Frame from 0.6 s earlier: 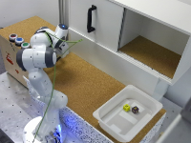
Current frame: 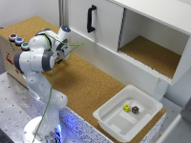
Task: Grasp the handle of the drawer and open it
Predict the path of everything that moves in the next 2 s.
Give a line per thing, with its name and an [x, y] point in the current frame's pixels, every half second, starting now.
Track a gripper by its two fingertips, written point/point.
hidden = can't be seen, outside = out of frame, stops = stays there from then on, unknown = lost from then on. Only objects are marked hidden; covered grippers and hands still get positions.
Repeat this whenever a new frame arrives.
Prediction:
gripper: [59, 56]/[58, 54] [66, 60]/[65, 58] [74, 65]/[72, 63] [76, 67]/[74, 65] [80, 71]/[75, 64]

